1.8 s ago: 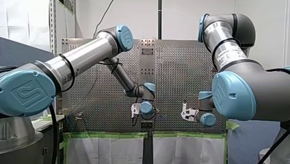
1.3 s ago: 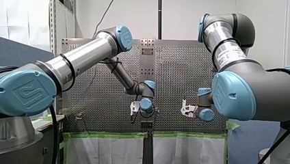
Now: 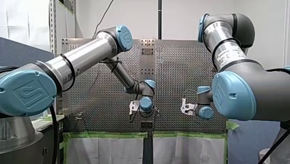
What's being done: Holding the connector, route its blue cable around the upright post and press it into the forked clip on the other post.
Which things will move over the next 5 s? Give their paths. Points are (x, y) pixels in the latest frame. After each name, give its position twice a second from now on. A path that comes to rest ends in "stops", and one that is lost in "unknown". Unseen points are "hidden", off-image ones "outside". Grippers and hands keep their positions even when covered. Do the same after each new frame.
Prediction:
robot's left gripper: (149, 109) (147, 112) (148, 112) (151, 106) (152, 106) (150, 114) (149, 118) (147, 118) (144, 115) (151, 111) (152, 110)

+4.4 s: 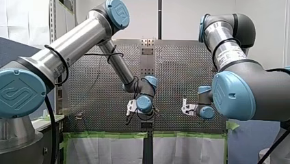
robot's right gripper: (192, 108) (192, 108) (192, 108) (191, 108) (191, 108) (191, 109) (192, 112) (190, 118) (190, 119) (188, 115) (185, 115)

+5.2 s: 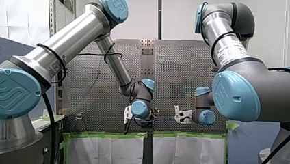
robot's left gripper: (149, 116) (150, 120) (147, 122) (146, 125) (147, 122) (147, 126) (150, 123) (151, 123) (150, 124) (152, 124) (149, 121)

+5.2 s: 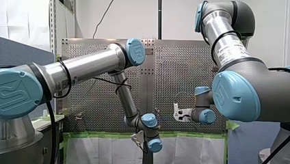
blue cable with connector: (154, 120) (154, 119) (154, 119) (154, 119) (154, 118) (154, 117) (155, 117) (155, 116) stops
robot's left gripper: (146, 121) (145, 116) (145, 114) (144, 115) (145, 116) (146, 116) (146, 114) (149, 114) (152, 113) stops
robot's right gripper: (180, 113) (180, 113) (181, 112) (181, 112) (181, 112) (181, 112) (183, 111) (185, 111) (188, 110) (190, 110) (189, 114)

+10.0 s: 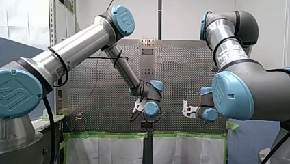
robot's left gripper: (156, 111) (156, 112) (153, 112) (156, 111) (155, 111) (154, 112) (154, 112) (153, 109) (155, 101) (153, 92) (149, 84)

